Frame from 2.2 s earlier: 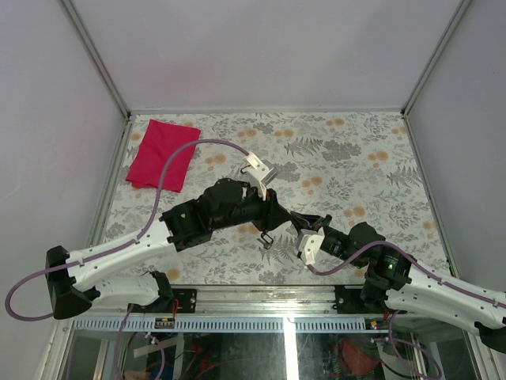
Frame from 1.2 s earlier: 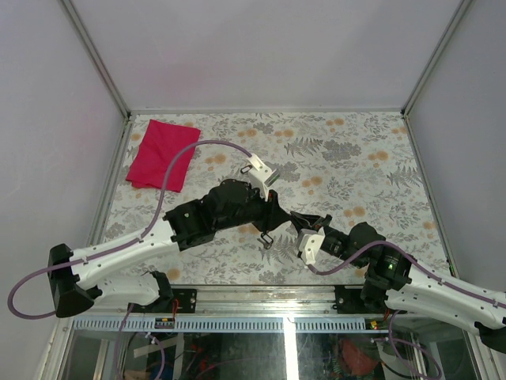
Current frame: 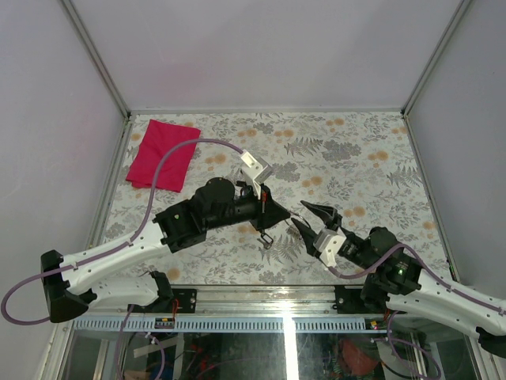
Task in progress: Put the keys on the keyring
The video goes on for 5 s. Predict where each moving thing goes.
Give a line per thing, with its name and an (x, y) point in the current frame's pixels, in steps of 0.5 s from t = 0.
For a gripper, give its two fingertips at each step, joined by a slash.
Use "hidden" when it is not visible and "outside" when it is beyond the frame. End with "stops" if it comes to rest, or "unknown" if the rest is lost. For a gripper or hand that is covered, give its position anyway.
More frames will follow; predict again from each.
robot's left gripper: (290, 213)/(290, 213) (290, 213)/(290, 213) (290, 214)/(291, 214) (291, 215)/(291, 215) (291, 215)/(291, 215) (288, 212)/(291, 215) (284, 208)/(287, 210) (275, 214)/(278, 216) (269, 235)/(275, 237) (269, 238)/(275, 241) (268, 242)/(272, 244)
robot's right gripper: (291, 218)/(299, 202) (294, 217)/(298, 208) (290, 220)/(293, 212) (289, 218)/(291, 213) (290, 216)/(291, 215) (291, 216)/(292, 215) (291, 217)/(291, 216) (296, 221)/(297, 219) (303, 223)/(303, 222) stops

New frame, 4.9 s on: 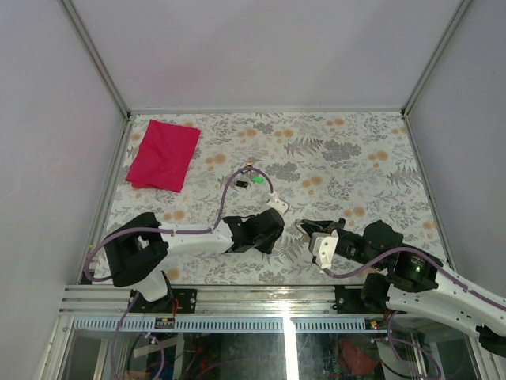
large metal keyring: (304, 227) (303, 227) (302, 228) (302, 234) (298, 241) (293, 246) (289, 249) stops
key with black tag: hidden hidden hidden (266, 231) (267, 230) (268, 237) (271, 241) (272, 246) stops
robot's left gripper: (268, 242)/(273, 244) (269, 243)/(270, 244) (269, 240)/(269, 240) (267, 231)/(267, 231) (269, 228)/(269, 228) (270, 235)/(270, 235) (274, 242)/(274, 242) (274, 247)/(274, 247) stops
robot's right gripper: (301, 223)/(301, 222) (299, 224)/(300, 222) (300, 224)/(300, 223) (300, 229)/(300, 228) (294, 240)/(294, 238) (287, 244)/(287, 243) (283, 247)/(282, 246) stops

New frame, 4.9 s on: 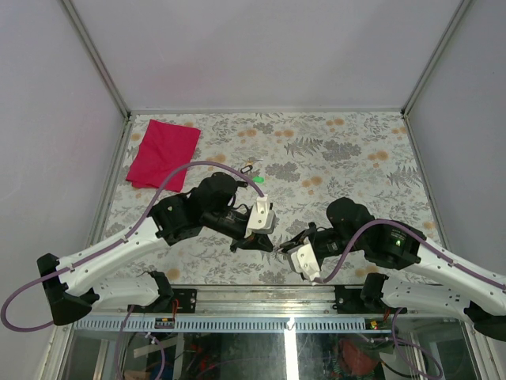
large metal keyring: (286, 251) (286, 248) (285, 244) (285, 237) (288, 234) (291, 232) (290, 234) (292, 235) (295, 237) (293, 235) (290, 230)
key with black tag: (273, 249) (273, 248) (272, 246) (283, 244) (287, 241) (291, 239) (291, 242) (293, 245) (293, 247) (289, 247) (289, 246)
robot's left gripper: (274, 250)/(274, 251) (273, 251)/(273, 251) (272, 248)/(272, 248) (273, 246)/(272, 249) (271, 236)/(271, 243) (271, 220)/(274, 232) (280, 220)/(283, 235) (285, 229)/(286, 236) (286, 234)/(286, 234) (281, 233)/(281, 233) (278, 227)/(278, 228)
robot's right gripper: (281, 249)/(281, 247) (283, 247)/(283, 245) (282, 242)/(282, 240) (282, 235)/(282, 233) (285, 231)/(285, 230) (290, 229)/(290, 227) (288, 229)/(289, 228) (288, 231)/(288, 229) (289, 229)/(289, 228) (289, 230)/(289, 226) (298, 235)/(302, 221)

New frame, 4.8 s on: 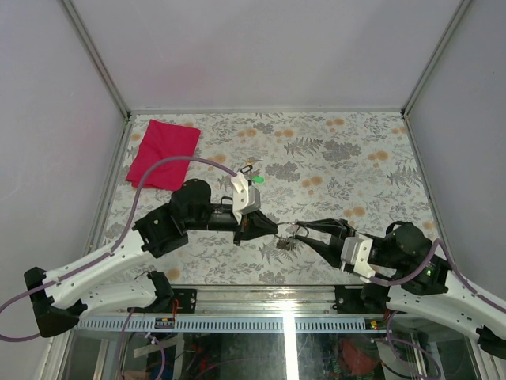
large metal keyring: (291, 231) (288, 227) (281, 219) (276, 226) (277, 230) (275, 233) (283, 218) (285, 208) (285, 201) stops
key with black tag: (288, 245) (292, 249) (286, 238) (281, 241) (281, 245) (281, 247) (288, 234) (290, 228) stops
robot's left gripper: (279, 229)/(279, 230) (276, 226)/(276, 227) (269, 219)/(269, 220) (266, 225)/(266, 226) (266, 228)/(266, 229) (265, 230)/(265, 233) (254, 209)/(260, 222) (255, 192)/(264, 202) (260, 193)/(269, 204) (264, 196)/(271, 207) (265, 197)/(273, 208)
robot's right gripper: (293, 234)/(296, 223) (307, 235)/(312, 220) (308, 236)/(313, 220) (291, 234)/(295, 216) (281, 233)/(283, 221) (278, 231)/(278, 231) (287, 218)/(287, 218) (291, 197)/(291, 197) stops

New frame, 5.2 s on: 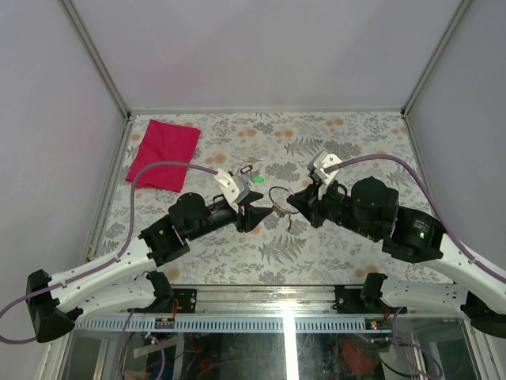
large metal keyring: (285, 199) (285, 199) (282, 200) (283, 200) (284, 200) (283, 200) (282, 200) (278, 198) (259, 197) (253, 200) (249, 208)
key with black tag: (289, 224) (289, 224) (287, 225) (287, 225) (287, 225) (287, 224) (286, 225) (283, 221) hidden hidden (266, 217)
robot's left gripper: (266, 197)/(273, 209) (267, 197)/(275, 209) (269, 198)/(275, 206) (276, 202)/(277, 204) (275, 203)/(275, 203) (270, 202)/(270, 203) (266, 201)/(266, 202) (262, 195)/(263, 196) (251, 189)/(252, 189) (251, 190)/(251, 191) (245, 204)/(245, 205)
robot's right gripper: (289, 197)/(289, 197) (288, 198)/(288, 198) (287, 198)/(287, 198) (287, 198)/(287, 198) (288, 197)/(288, 197) (289, 197)/(289, 197) (289, 197)/(289, 197) (285, 199)/(285, 199) (281, 212)/(283, 206) (292, 204)/(296, 197) (298, 203)/(302, 198)

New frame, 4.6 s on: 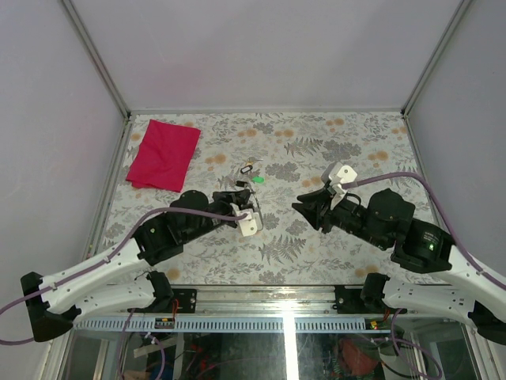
large metal keyring: (253, 201) (248, 210) hidden (235, 196) (247, 201) (250, 203) (250, 204) (250, 205) (251, 207) (259, 208) (284, 200)
key with black tag: hidden (266, 217) hidden (247, 207) (253, 218) (246, 220) (245, 224) (248, 227) (255, 227) (266, 226) (290, 217)
robot's left gripper: (251, 192)/(251, 193) (239, 206)/(239, 207) (213, 196)/(213, 197) (223, 178)/(222, 178) (239, 184)/(238, 184) (242, 187)/(242, 187) (243, 190)/(243, 190) (242, 191)/(242, 191) (243, 190)/(239, 192) (243, 186)/(236, 196) (245, 185)/(248, 216)
robot's right gripper: (292, 203)/(297, 197) (300, 203)/(304, 199) (299, 211)/(303, 208) (287, 225)/(292, 214) (269, 227)/(276, 207) (249, 212)/(257, 194) (241, 206)/(247, 193) (240, 200)/(242, 196) (240, 197)/(240, 197) (254, 202)/(254, 202) (281, 195)/(281, 195)

